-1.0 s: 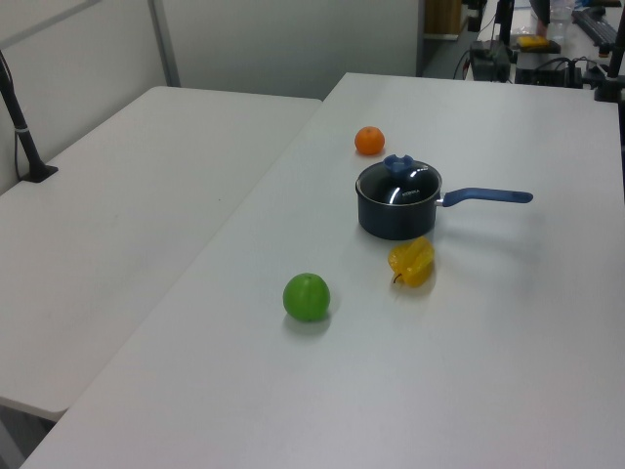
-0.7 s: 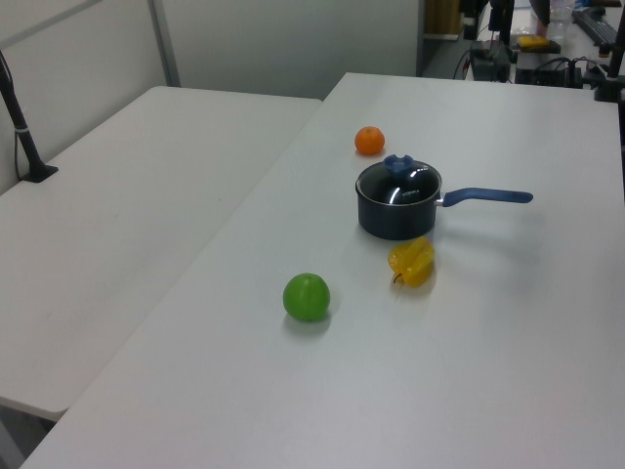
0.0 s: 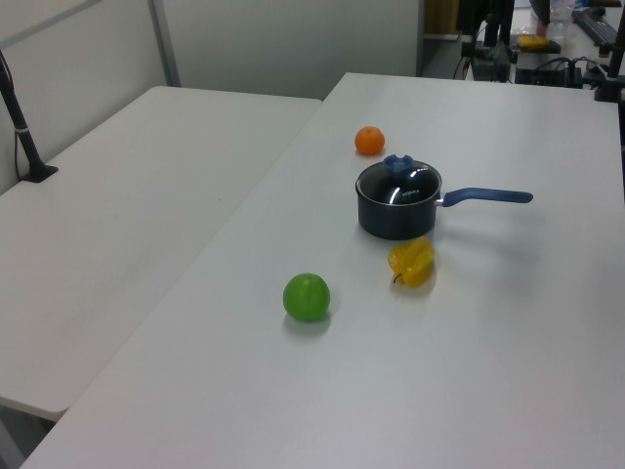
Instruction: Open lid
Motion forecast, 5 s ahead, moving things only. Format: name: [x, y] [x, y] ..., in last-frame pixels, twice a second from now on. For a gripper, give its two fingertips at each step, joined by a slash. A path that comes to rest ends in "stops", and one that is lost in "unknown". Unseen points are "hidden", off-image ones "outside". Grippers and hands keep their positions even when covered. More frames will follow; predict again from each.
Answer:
glass lid with blue knob: [398, 181] [398, 181] [398, 181] [398, 181] [398, 180] [398, 179] [400, 173] [423, 127] [468, 110] [466, 138] [460, 150]
gripper: [490, 48]/[468, 58] [456, 78]/[445, 90] [407, 118]/[399, 136] [402, 132]/[397, 151] [403, 154]/[400, 173] [402, 159]/[400, 174] [401, 156]/[398, 170] [428, 106]/[422, 118] [476, 91]/[467, 102] [473, 121]/[464, 131] [468, 133]/[459, 143]

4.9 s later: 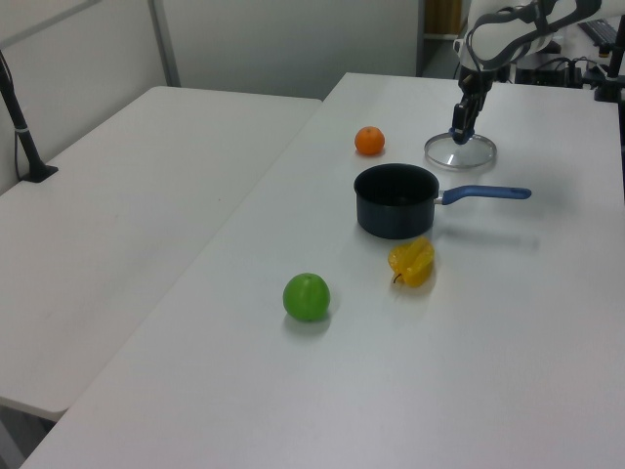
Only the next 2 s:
gripper: [468, 132]/[459, 142] [468, 134]/[458, 145] [470, 128]/[456, 142] [471, 99]/[454, 113] [493, 78]/[474, 94]

